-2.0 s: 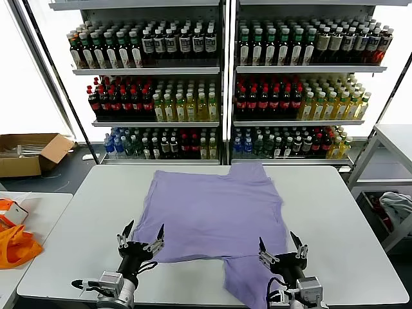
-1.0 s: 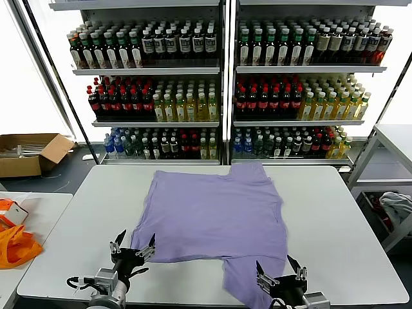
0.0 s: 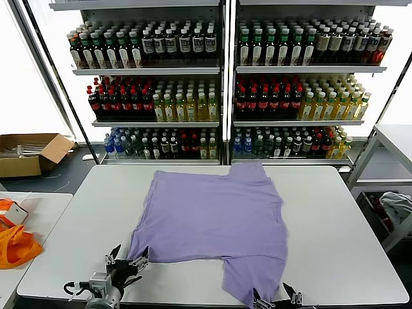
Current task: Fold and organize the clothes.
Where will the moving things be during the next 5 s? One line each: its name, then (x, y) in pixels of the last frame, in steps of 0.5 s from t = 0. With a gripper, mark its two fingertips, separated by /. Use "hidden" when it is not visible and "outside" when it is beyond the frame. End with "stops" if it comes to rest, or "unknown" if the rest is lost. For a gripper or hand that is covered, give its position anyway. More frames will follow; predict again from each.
purple T-shirt: (217, 223) (217, 223) (217, 223) (216, 219) (216, 211) (215, 202) stops
robot's left gripper: (120, 246)/(146, 247) (126, 250)/(148, 251) (140, 253)/(146, 253) (145, 248)/(146, 248) (143, 220)/(145, 220) (146, 202)/(148, 202) (147, 202)/(151, 202) (135, 203)/(153, 202) (126, 209)/(151, 208) (124, 211)/(148, 211) (128, 213)/(145, 213)
robot's right gripper: (282, 287)/(253, 291) (274, 293)/(257, 295) (267, 290)/(265, 290) (267, 262)/(265, 262) (265, 224)/(263, 224) (262, 206)/(261, 206) (265, 201)/(256, 201) (282, 202)/(257, 199) (295, 217)/(268, 215) (295, 228)/(269, 226) (286, 232)/(267, 230)

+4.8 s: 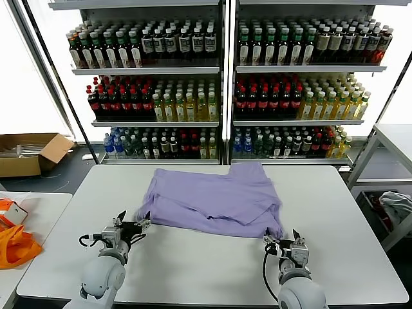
purple T-shirt: (214, 200) (214, 200) (216, 204) (217, 214) (220, 233) (222, 243) stops
robot's left gripper: (125, 212)/(148, 212) (133, 217)/(142, 217) (143, 223)/(145, 223) (142, 229)/(144, 230) (140, 255)/(142, 255) (141, 270)/(146, 271) (134, 241)/(156, 245) (138, 213)/(163, 219) (139, 206)/(160, 210) (139, 206)/(160, 210) (143, 212)/(159, 215)
robot's right gripper: (291, 231)/(267, 229) (280, 235)/(270, 234) (276, 238)/(273, 238) (279, 245)/(277, 244) (301, 276)/(295, 275) (315, 280)/(289, 277) (308, 237)/(278, 236) (288, 197)/(262, 198) (278, 188)/(257, 189) (273, 190)/(252, 190) (271, 194)/(252, 194)

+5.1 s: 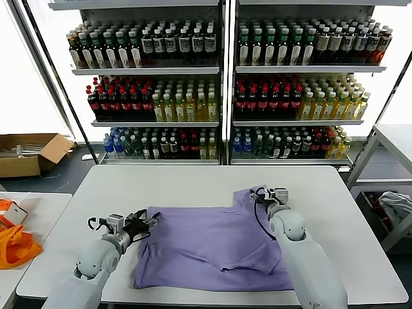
purple T-shirt: (220, 243) (218, 243) (217, 243) (218, 246) (218, 249) (219, 252) (218, 259) stops
robot's left gripper: (144, 212)/(158, 215) (153, 216)/(155, 216) (155, 211)/(156, 211) (155, 202)/(156, 203) (151, 207)/(152, 207) (152, 224)/(153, 224) (152, 235)/(154, 236) (147, 232)/(158, 236) (134, 232)/(159, 238) (130, 242)/(156, 245) (135, 249)/(154, 250)
robot's right gripper: (269, 195)/(253, 195) (264, 198)/(259, 198) (263, 195)/(261, 195) (262, 186)/(261, 186) (277, 194)/(275, 194) (287, 222)/(285, 222) (285, 242)/(283, 242) (291, 250)/(279, 250) (303, 233)/(275, 232) (301, 224)/(271, 225) (300, 221)/(270, 222)

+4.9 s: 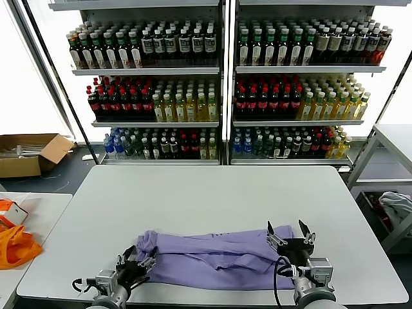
purple T-shirt: (218, 260) (212, 258) (180, 251) (123, 239) (115, 237) (130, 239) (132, 239) stops
robot's left gripper: (133, 249)/(155, 250) (141, 248)/(149, 249) (123, 237)/(124, 237) (38, 205)/(40, 205) (74, 208)/(76, 208) (116, 218)/(118, 219) (136, 220)/(137, 221) (153, 221)/(160, 221) (161, 219)/(180, 216) (105, 209)/(130, 205) (88, 222)/(113, 218)
robot's right gripper: (300, 221)/(270, 222) (300, 219)/(270, 220) (298, 216)/(269, 217) (296, 215)/(266, 216) (296, 216)/(266, 216) (295, 220)/(265, 220) (293, 225)/(263, 225) (290, 227)/(261, 227) (287, 226)/(258, 226) (283, 221)/(255, 223) (284, 221)/(256, 223)

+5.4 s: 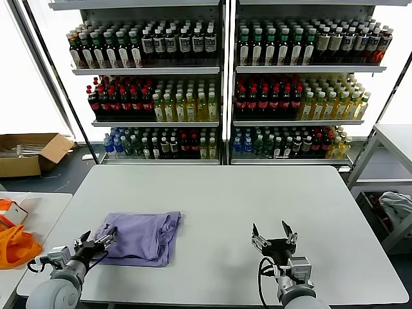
purple T-shirt: (136, 239) (137, 239) (137, 239) (108, 229) (75, 219) (97, 224) (129, 227) (151, 229) (158, 230) stops
robot's left gripper: (90, 231)/(115, 227) (100, 235)/(117, 232) (110, 234)/(112, 234) (85, 223)/(86, 222) (41, 183)/(44, 183) (118, 218)/(120, 219) (155, 217)/(157, 218) (178, 209)/(190, 210) (150, 203)/(174, 201) (132, 204)/(157, 201) (125, 207)/(150, 204)
robot's right gripper: (283, 223)/(255, 224) (283, 222)/(255, 224) (284, 221)/(256, 223) (285, 220)/(257, 221) (286, 224)/(259, 225) (289, 228)/(261, 229) (284, 229)/(256, 230) (277, 231)/(250, 232) (243, 230)/(219, 229) (215, 227)/(192, 225) (201, 229)/(179, 229)

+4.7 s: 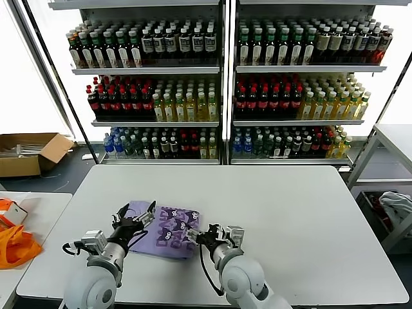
purple T-shirt: (158, 230) (158, 230) (167, 230) (203, 225) (216, 222) (218, 221) stops
robot's left gripper: (129, 205)/(154, 202) (123, 207)/(148, 204) (122, 208)/(147, 205) (127, 207)/(152, 204) (128, 209)/(154, 206) (130, 211)/(156, 208) (131, 213)/(157, 211) (131, 214)/(157, 211) (132, 214)/(157, 212) (125, 209)/(151, 206) (121, 208)/(148, 205)
robot's right gripper: (209, 226)/(186, 225) (196, 230)/(179, 231) (194, 231)/(191, 232) (235, 223)/(234, 224) (261, 210)/(250, 212) (256, 215)/(231, 219) (258, 227)/(233, 226) (256, 238)/(231, 235) (259, 240)/(234, 236) (279, 207)/(253, 207) (307, 204)/(279, 204)

